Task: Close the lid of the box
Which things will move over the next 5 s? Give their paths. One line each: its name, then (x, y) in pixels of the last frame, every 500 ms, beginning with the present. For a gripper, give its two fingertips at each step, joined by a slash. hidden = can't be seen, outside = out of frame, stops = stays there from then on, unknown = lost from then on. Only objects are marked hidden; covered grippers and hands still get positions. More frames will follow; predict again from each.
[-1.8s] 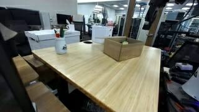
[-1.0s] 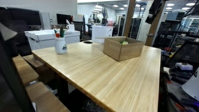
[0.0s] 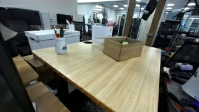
gripper: (145, 20)/(143, 19) (132, 23)/(129, 22) (121, 26)/(117, 26) (113, 27)/(108, 28) (107, 30)/(102, 32) (102, 32)/(97, 33) (100, 30)/(94, 32) (98, 31)/(93, 33) (97, 34)/(91, 36) (97, 36)/(91, 38) (98, 37)/(92, 39)

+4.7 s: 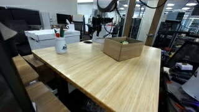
brown cardboard box with hinged lid: (123, 48) (123, 48) (123, 48) (124, 47) (125, 47) (126, 46) (127, 44) (128, 43) (128, 44) (129, 44) (129, 45)
gripper: (97, 36)/(91, 39) (98, 37)/(92, 39) (100, 38)/(95, 41) (102, 36)/(96, 39) (101, 35)/(97, 37) (103, 33)/(101, 34) (106, 27)/(102, 28) (115, 23)/(108, 23) (123, 24)/(114, 25) (126, 28)/(116, 28) (127, 30)/(118, 29)

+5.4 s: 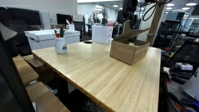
gripper: (131, 33)/(121, 32) (132, 36)/(124, 35) (133, 38)/(129, 38) (136, 42)/(135, 42) (137, 44)/(137, 44) (136, 45)/(136, 45) (136, 45)/(136, 45) (136, 45)/(136, 45) (135, 44)/(136, 44) (135, 43)/(135, 43) (137, 40)/(134, 41)

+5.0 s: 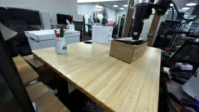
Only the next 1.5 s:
gripper: (137, 40)/(134, 41) (138, 30)/(136, 30) (141, 23)/(138, 24) (148, 19)/(143, 18)

